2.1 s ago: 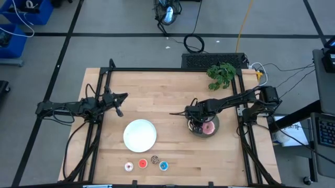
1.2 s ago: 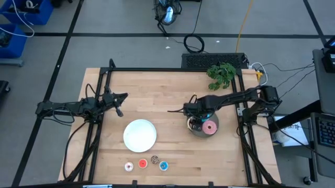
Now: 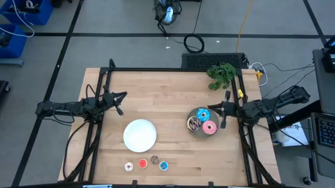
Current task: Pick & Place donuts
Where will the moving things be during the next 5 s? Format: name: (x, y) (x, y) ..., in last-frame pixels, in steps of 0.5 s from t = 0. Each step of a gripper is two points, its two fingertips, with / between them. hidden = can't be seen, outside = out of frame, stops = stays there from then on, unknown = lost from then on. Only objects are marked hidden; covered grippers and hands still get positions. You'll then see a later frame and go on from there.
robot's left gripper: (127, 92)/(128, 92) (127, 90)/(127, 91) (127, 91)/(128, 92) (128, 93)/(128, 94) (132, 103)/(132, 104) (135, 122)/(136, 123) (129, 146)/(130, 147) (131, 159)/(132, 164) (129, 161)/(131, 173) stops
robot's right gripper: (209, 105)/(209, 105) (212, 111)/(212, 111) (212, 112)/(212, 112) (216, 114)/(216, 114) (216, 114)/(216, 114) (215, 116)/(215, 116) (217, 113)/(217, 113) (218, 117)/(218, 117) stops

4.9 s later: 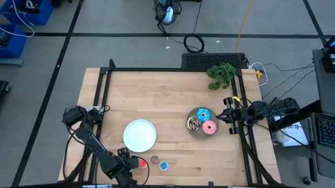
robot's left gripper: (130, 160)/(131, 173) (129, 162)/(130, 172) (131, 162)/(132, 168) (134, 146)/(136, 153) (140, 121)/(142, 128) (143, 124)/(144, 130) (143, 126)/(145, 132) (143, 123)/(145, 134) (142, 124)/(144, 135) (143, 139)/(143, 147) (144, 146)/(144, 147)

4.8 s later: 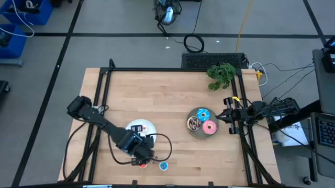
robot's left gripper: (142, 145)/(142, 145) (145, 149)/(145, 150) (145, 162)/(145, 164) (146, 165)/(145, 169) (146, 161)/(144, 174) (146, 160)/(144, 174) (147, 159)/(144, 172) (146, 160)/(143, 173) (145, 163)/(144, 169) (145, 157)/(144, 163) (133, 134)/(134, 141)

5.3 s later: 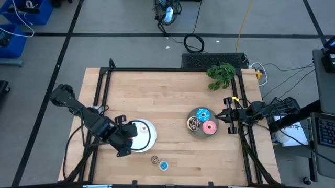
small red donut: (129, 137) hidden hidden hidden hidden hidden hidden hidden (137, 132) stops
robot's left gripper: (132, 134)/(133, 140) (131, 127)/(133, 133) (138, 128)/(139, 133) (138, 127)/(139, 136) (140, 126)/(141, 137) (149, 134)/(149, 140) (150, 136)/(150, 136) (160, 147)/(160, 147) (160, 155)/(159, 157) (158, 156)/(156, 165) (158, 155)/(153, 167)

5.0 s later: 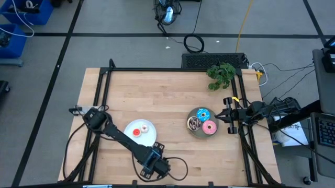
robot's left gripper: (158, 155)/(153, 167) (157, 154)/(151, 166) (159, 155)/(153, 166) (158, 157)/(154, 164) (155, 155)/(153, 160) (148, 146)/(146, 154) (135, 138)/(135, 145) (137, 139)/(137, 146) stops

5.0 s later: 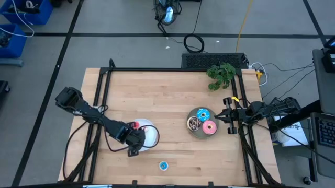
robot's left gripper: (138, 138)/(139, 145) (135, 136)/(136, 143) (135, 136)/(136, 144) (139, 135)/(139, 146) (146, 137)/(146, 144) (147, 140)/(147, 140) (161, 159)/(161, 160) (170, 162)/(164, 172) (171, 163)/(163, 175) (168, 165)/(162, 175) (166, 167)/(162, 173)

